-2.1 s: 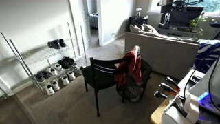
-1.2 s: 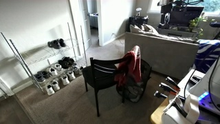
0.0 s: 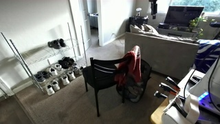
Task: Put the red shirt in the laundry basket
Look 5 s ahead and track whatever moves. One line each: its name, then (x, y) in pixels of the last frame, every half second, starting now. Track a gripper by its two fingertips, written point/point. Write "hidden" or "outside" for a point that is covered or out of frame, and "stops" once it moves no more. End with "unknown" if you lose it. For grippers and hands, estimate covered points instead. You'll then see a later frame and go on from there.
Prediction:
gripper: (153, 15)/(154, 19) (156, 15)/(159, 19) (155, 15)/(158, 19) (142, 12)/(149, 16) (130, 17)/(139, 20) (131, 27)/(141, 27) (134, 30)/(143, 29) (132, 35)/(142, 34) (133, 48)/(143, 46) (134, 52)/(143, 50) (134, 50)/(144, 48)

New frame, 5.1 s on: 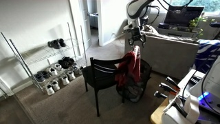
red shirt: (130, 66) (130, 66) (130, 66) (130, 66) (130, 66) (129, 66) (130, 66) (131, 66) (130, 66) (130, 66) (131, 62)
gripper: (134, 49)/(143, 48) (135, 49)/(143, 47) (134, 51)/(143, 49) (135, 51)/(139, 50) (137, 51)/(137, 51) (137, 48)/(137, 48) (135, 46)/(139, 45) (133, 49)/(141, 48) (134, 50)/(138, 49) (135, 48)/(136, 48) (137, 43)/(137, 43)

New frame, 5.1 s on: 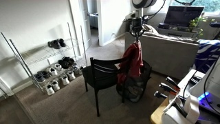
red shirt: (131, 61) (134, 56) (136, 53) (137, 52) (139, 51) (140, 50) (141, 51) (140, 55) (139, 64) (137, 72) (137, 74)
gripper: (137, 42)/(138, 42) (142, 34)/(143, 34) (142, 30)/(142, 30) (143, 30)/(144, 31) (145, 29)/(145, 29) (145, 28)/(145, 28) (145, 29)/(145, 29) (145, 30)/(145, 30) (147, 27)/(147, 27) stops

